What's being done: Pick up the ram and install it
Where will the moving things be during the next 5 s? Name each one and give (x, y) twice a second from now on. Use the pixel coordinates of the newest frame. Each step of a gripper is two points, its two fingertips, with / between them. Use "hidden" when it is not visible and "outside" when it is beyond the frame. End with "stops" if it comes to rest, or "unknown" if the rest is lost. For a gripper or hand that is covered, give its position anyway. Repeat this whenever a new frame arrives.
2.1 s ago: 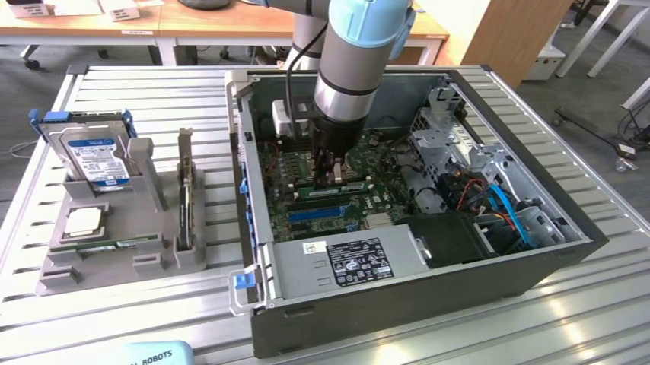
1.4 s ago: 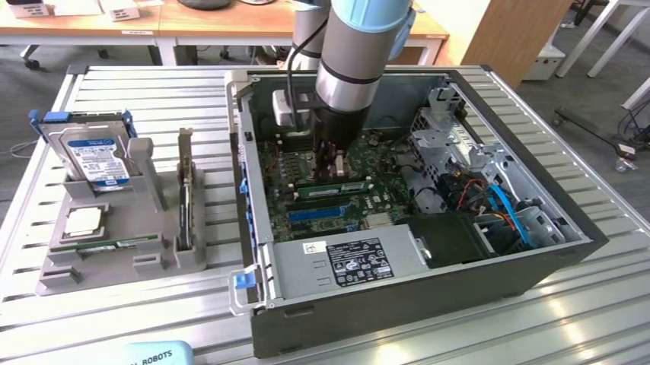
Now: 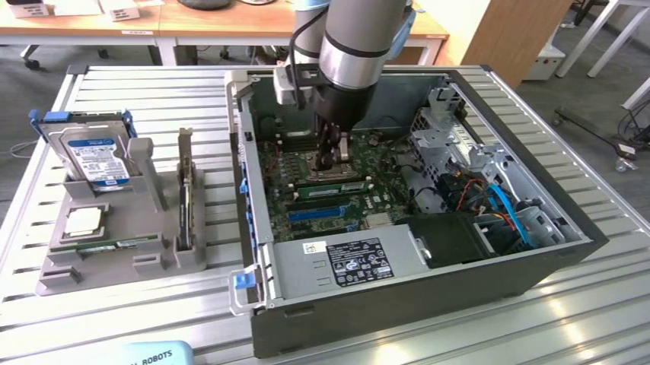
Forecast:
gripper: (322, 167)/(322, 167) (323, 164)/(323, 164) (323, 163)/(323, 163) (323, 163)/(323, 163) (327, 162)/(327, 163) (333, 162)/(334, 162) (342, 161)/(342, 161) (349, 161)/(349, 161) stops

